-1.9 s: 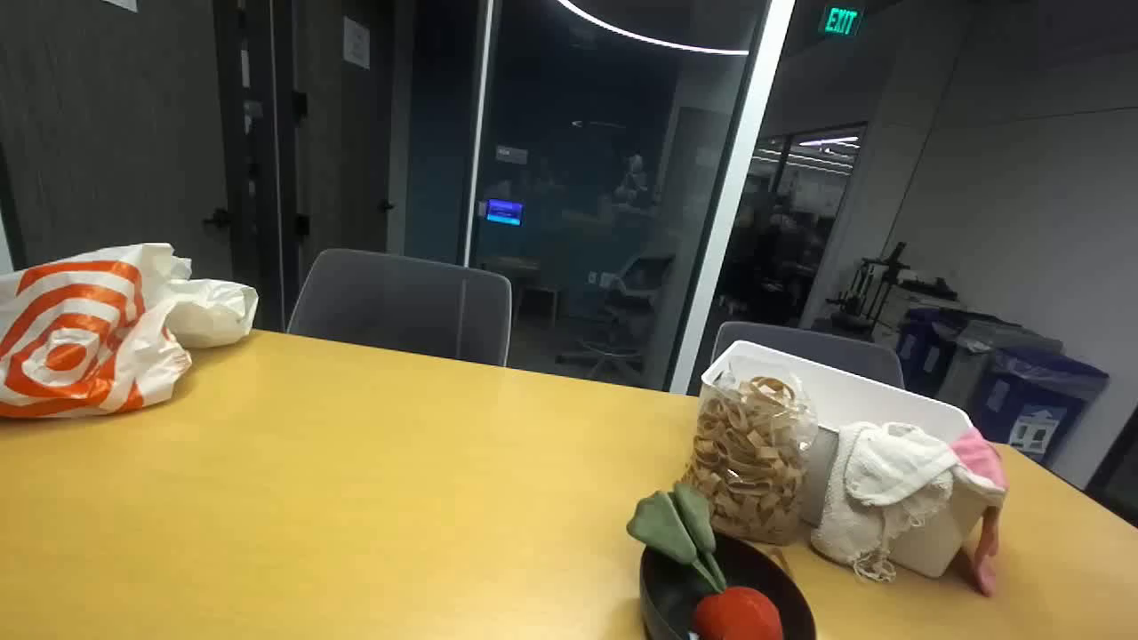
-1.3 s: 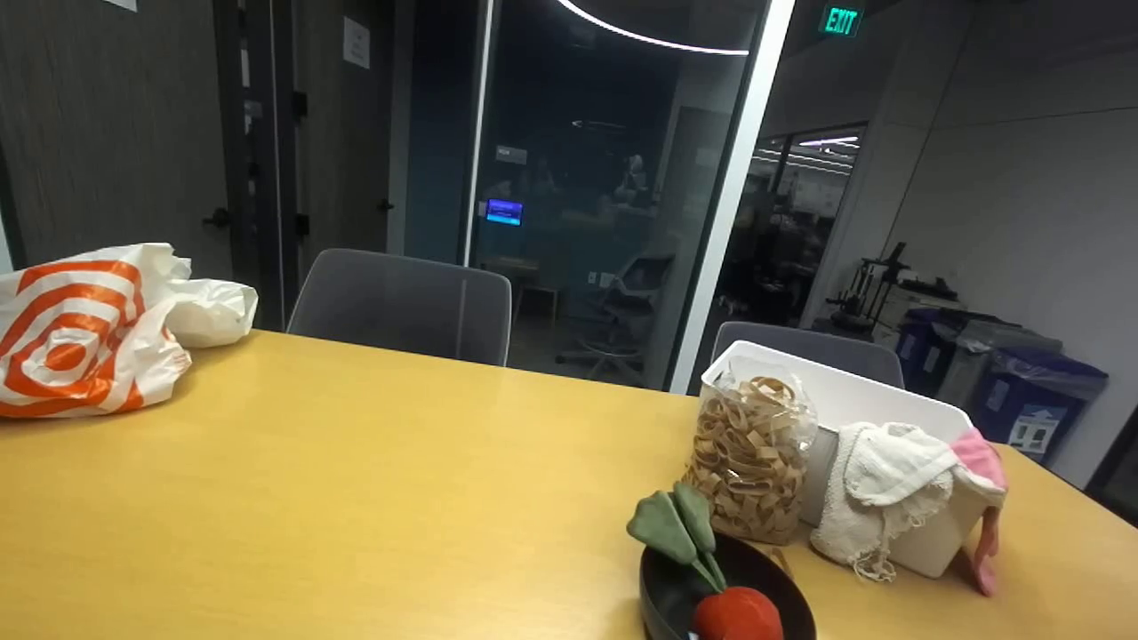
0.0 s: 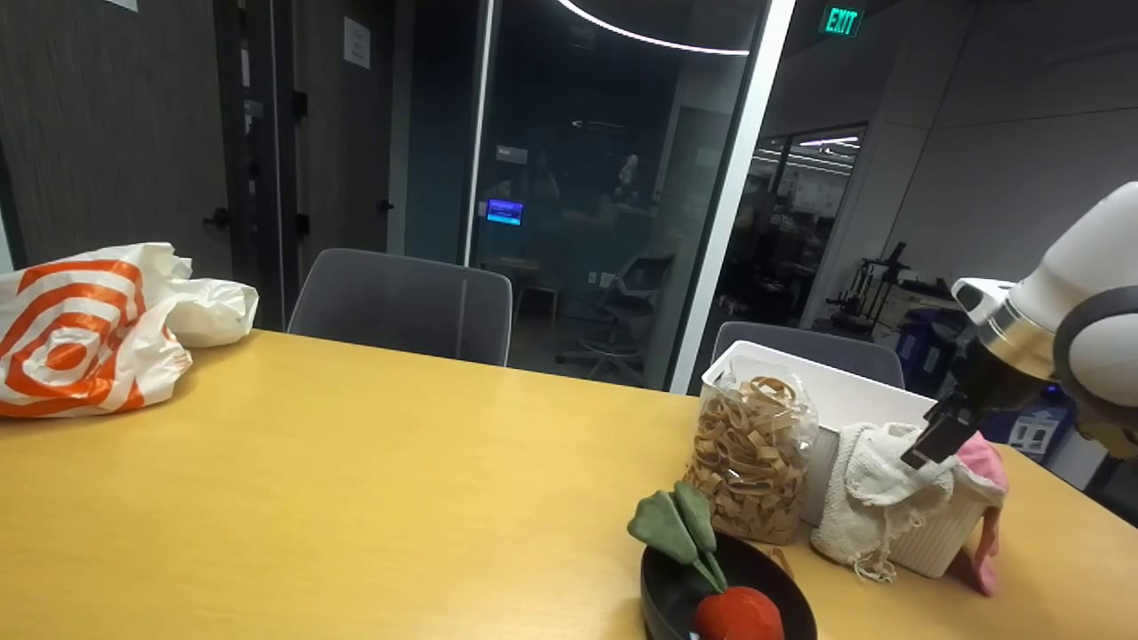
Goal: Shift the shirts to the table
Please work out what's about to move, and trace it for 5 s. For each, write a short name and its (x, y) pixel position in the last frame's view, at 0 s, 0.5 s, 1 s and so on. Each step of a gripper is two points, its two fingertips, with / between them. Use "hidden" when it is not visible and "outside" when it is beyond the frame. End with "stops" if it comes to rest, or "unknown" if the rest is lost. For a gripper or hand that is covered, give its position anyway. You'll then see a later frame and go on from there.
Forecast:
white knit shirt: (896, 492) (896, 493) (896, 494) (904, 476) (911, 458) (996, 429) (1059, 498) (1055, 597) (1023, 620) (994, 624) (994, 624)
gripper: (931, 423)/(911, 462) (900, 427)/(887, 465) (890, 439)/(885, 456) (888, 442)/(887, 446) (914, 406)/(913, 409) (1012, 368)/(1012, 371) (1130, 425)/(1134, 428) (1130, 584)/(1136, 589) (1075, 600)/(1093, 620) (1063, 523)/(1066, 554) (1027, 537)/(1005, 561)

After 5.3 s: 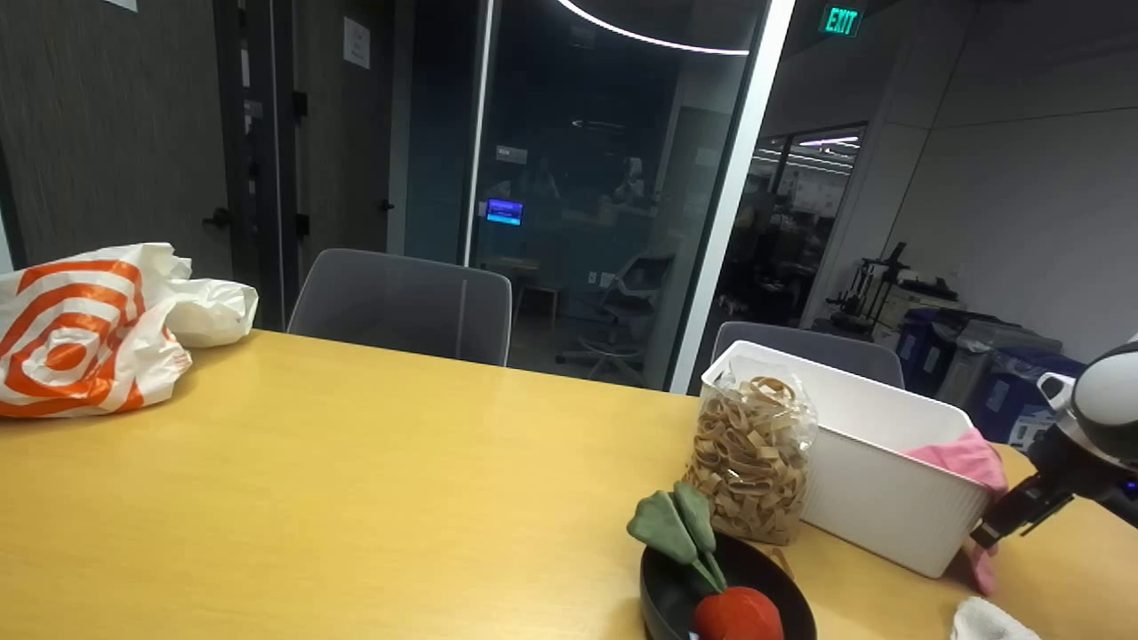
pink shirt: (967, 485) (972, 485) (979, 480) (995, 452) (1016, 412) (1057, 417) (1118, 471) (1072, 541) (1045, 581) (1039, 590) (1028, 599)
gripper: (1012, 521)/(981, 543) (1000, 530)/(981, 542) (994, 529)/(992, 530) (1026, 472)/(1023, 473) (1053, 378)/(1050, 379) outside outside outside outside outside outside

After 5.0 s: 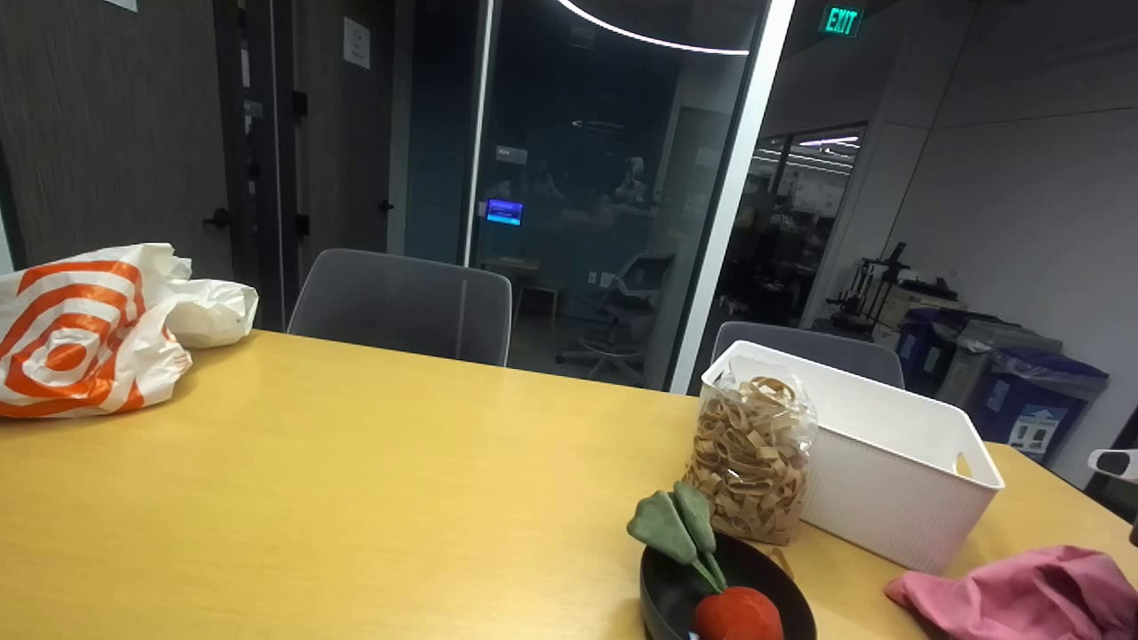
pink shirt: (1028, 599) (1031, 597) (1031, 597) (1031, 597) (1031, 598) (1030, 601) (1031, 600) (1038, 599) (1051, 600) (1064, 601) (1066, 600)
gripper: outside outside outside (1120, 506)/(1103, 533) (1087, 552)/(1071, 585) (1076, 587)/(1065, 614) (1071, 587)/(1068, 592) (1108, 576)/(1105, 578) outside outside (1086, 561)/(1083, 564)

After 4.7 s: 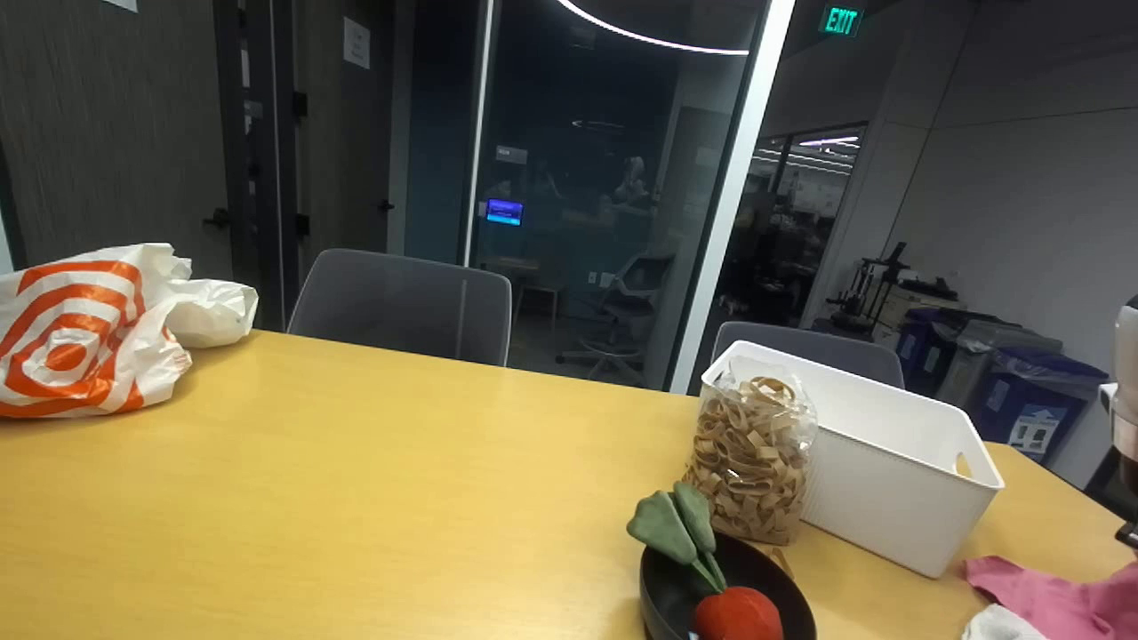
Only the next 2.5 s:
gripper: outside (1057, 569)/(1054, 571) (1017, 589)/(1015, 591) (1025, 549)/(1002, 559) (1123, 521)/(1098, 522) outside

